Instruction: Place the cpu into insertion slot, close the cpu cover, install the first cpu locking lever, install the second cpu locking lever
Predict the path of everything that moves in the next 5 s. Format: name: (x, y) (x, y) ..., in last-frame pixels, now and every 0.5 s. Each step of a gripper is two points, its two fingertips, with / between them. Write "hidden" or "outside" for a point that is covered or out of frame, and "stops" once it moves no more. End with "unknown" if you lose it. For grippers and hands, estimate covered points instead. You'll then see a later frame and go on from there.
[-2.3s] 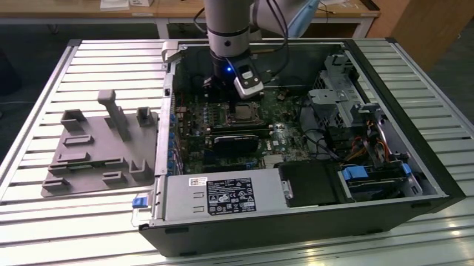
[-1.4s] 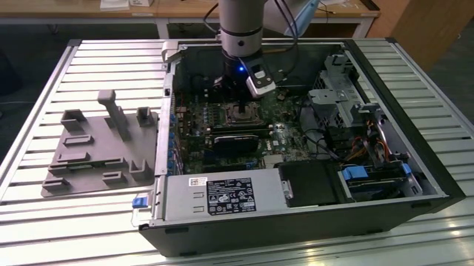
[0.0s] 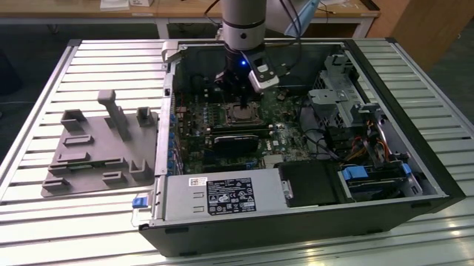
gripper: (244, 109)/(244, 109) (244, 105)/(244, 105) (245, 103)/(244, 103) (245, 103)/(245, 103) (245, 103)/(244, 103) (244, 103)/(244, 103) (242, 104)/(242, 104) (237, 104)/(237, 104) (234, 104)/(234, 104) (230, 104)/(230, 104) (227, 104)/(227, 104)

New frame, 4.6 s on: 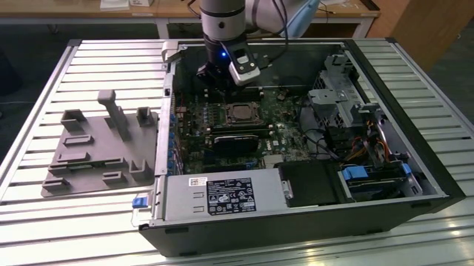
gripper: (230, 104)/(230, 104) (226, 104)/(226, 104) (222, 105)/(222, 105) (219, 104)/(219, 104) (218, 103)/(218, 103) (217, 100)/(217, 100) (216, 98)/(216, 98) (215, 96)/(215, 96) (215, 95)/(215, 95) stops

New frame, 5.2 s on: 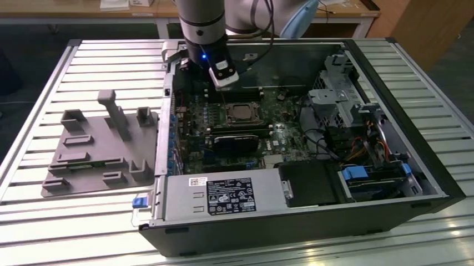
metal cpu locking lever: (223, 95) (223, 95) (225, 95) (228, 94) (238, 98) stops
gripper: (215, 92)/(215, 92) (217, 92)/(217, 92) (221, 92)/(221, 92) (226, 92)/(226, 92) (229, 92)/(229, 92) (230, 92)/(230, 92) (234, 91)/(234, 91) (237, 92)/(237, 92) (238, 93)/(238, 93) stops

